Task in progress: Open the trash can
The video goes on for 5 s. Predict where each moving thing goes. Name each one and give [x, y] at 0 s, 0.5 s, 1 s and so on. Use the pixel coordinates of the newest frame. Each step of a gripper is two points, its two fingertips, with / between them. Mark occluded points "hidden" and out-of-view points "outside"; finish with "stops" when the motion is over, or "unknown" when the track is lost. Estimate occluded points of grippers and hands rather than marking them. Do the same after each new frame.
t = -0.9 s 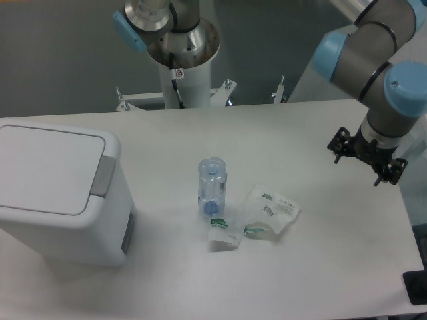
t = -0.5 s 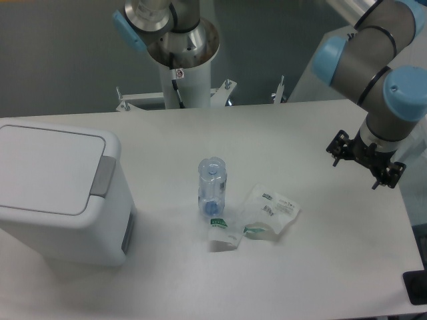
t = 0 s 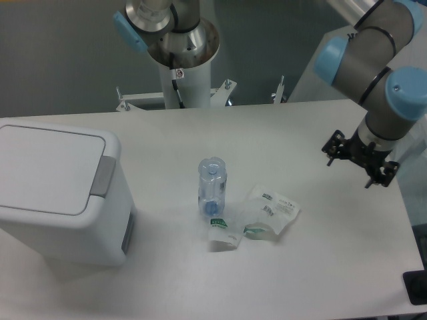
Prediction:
white trash can lid: [47, 169] [47, 169] [47, 169] [47, 169] [47, 169] [47, 169] [47, 169] [43, 166] [28, 154] [12, 141] [3, 133]
gripper: [370, 183]/[334, 163] [343, 189]/[306, 173] [327, 206]/[286, 197] [287, 214]/[243, 205] [212, 207]/[164, 194] [166, 199]/[118, 184] [158, 195]/[111, 180] [159, 196]/[112, 180] [158, 196]/[111, 181] [180, 199]/[129, 183] [240, 212]/[187, 199]

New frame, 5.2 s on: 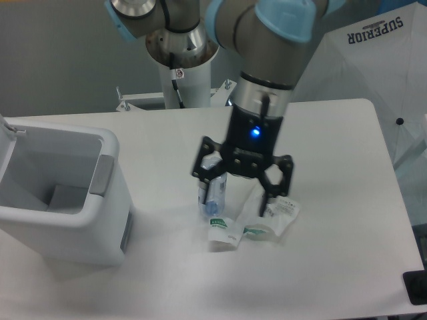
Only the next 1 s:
gripper: [261, 211]/[209, 200] [322, 219]/[274, 215] [343, 218]/[298, 212]

